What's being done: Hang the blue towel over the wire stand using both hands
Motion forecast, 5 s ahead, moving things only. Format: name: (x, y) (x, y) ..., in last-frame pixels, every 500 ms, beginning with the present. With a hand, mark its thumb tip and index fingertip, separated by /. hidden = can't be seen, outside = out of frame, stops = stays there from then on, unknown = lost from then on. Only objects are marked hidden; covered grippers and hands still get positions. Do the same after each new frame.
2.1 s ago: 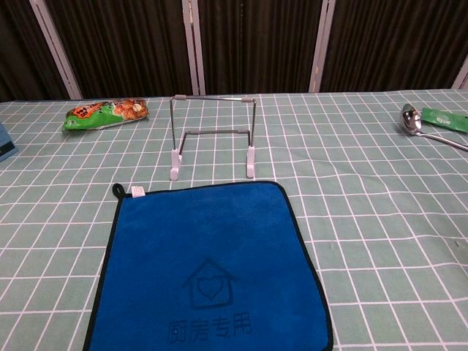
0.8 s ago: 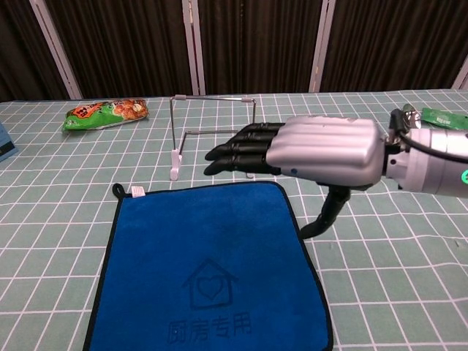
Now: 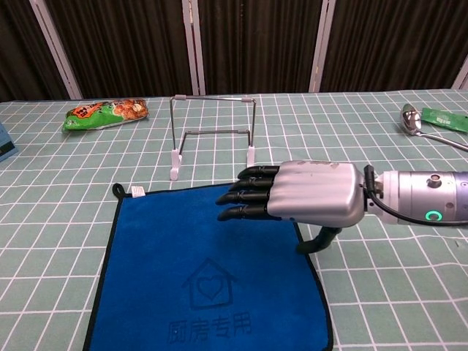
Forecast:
left robot hand: outside outside outside outside outside outside (15, 231)/(59, 174) (67, 254)/(104, 217) (104, 270)/(137, 239) (124, 265)/(155, 243) (135, 245)/(145, 245)
right robot hand: (297, 249)/(217, 219) (310, 253)/(234, 225) (308, 254)/(230, 225) (285, 247)/(225, 225) (272, 237)/(256, 239) (270, 234)/(263, 241) (269, 226)/(261, 234) (267, 223)/(260, 229) (271, 222)/(263, 229) (270, 222)/(262, 229) (275, 220)/(267, 227)

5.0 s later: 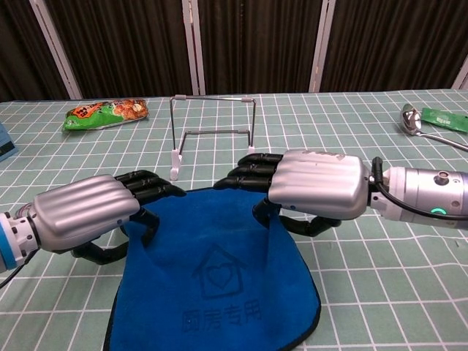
blue towel: (215, 259) (212, 215) (201, 109) (202, 75) (203, 52) (205, 60) (209, 93) (213, 115) (215, 126) (214, 131) (216, 132)
left robot hand: (135, 245)/(145, 245) (121, 180)/(134, 175) (101, 82)/(117, 67) (119, 43)/(133, 24) (124, 20)/(137, 8) (124, 33)/(136, 20) (128, 71)/(138, 53) (137, 96)/(146, 79) (139, 107)/(149, 81) (123, 116)/(141, 57) (76, 123)/(92, 50)
right robot hand: (275, 220)/(267, 227) (280, 150)/(266, 151) (289, 50)/(267, 33) (282, 30)/(264, 12) (283, 15)/(266, 6) (284, 26)/(268, 16) (287, 62)/(271, 43) (288, 83)/(272, 63) (291, 97)/(268, 67) (294, 110)/(259, 43) (324, 107)/(293, 29)

